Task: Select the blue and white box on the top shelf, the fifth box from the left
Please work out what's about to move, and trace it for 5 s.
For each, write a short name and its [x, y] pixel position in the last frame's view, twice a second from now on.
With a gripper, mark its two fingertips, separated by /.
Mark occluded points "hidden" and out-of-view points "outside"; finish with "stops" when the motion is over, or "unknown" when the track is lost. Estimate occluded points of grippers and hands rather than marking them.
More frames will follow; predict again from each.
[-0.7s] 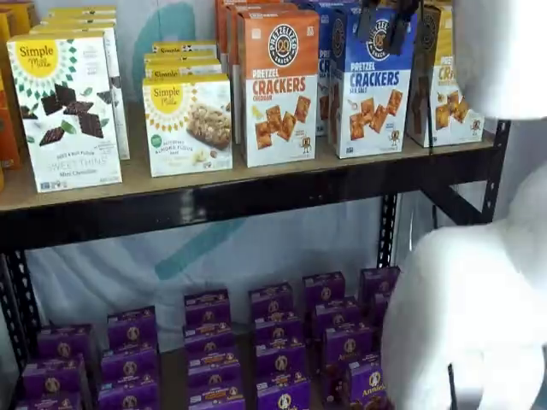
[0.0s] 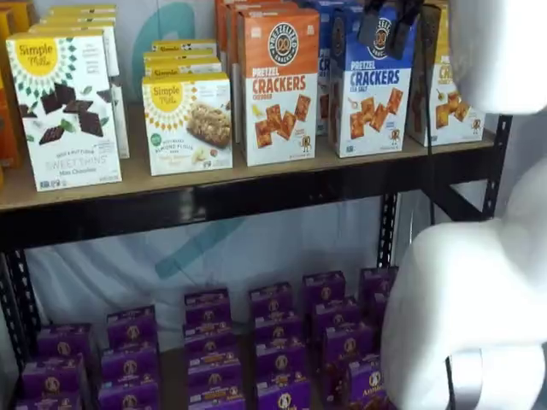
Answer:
blue and white pretzel crackers box: [372, 82] [372, 82] [372, 82] [372, 82] [372, 82] [372, 82] [373, 83] [374, 84] [374, 84] [373, 85] [384, 93]
robot gripper: [365, 44]/[394, 57] [358, 26]/[373, 38] [352, 14]/[360, 25] [352, 15]/[361, 27] [358, 23]/[368, 37] [364, 33]/[375, 48] [365, 34]/[377, 49] [367, 36]/[378, 49] [367, 35]/[378, 49] [367, 34]/[378, 48] [377, 38]/[389, 52]

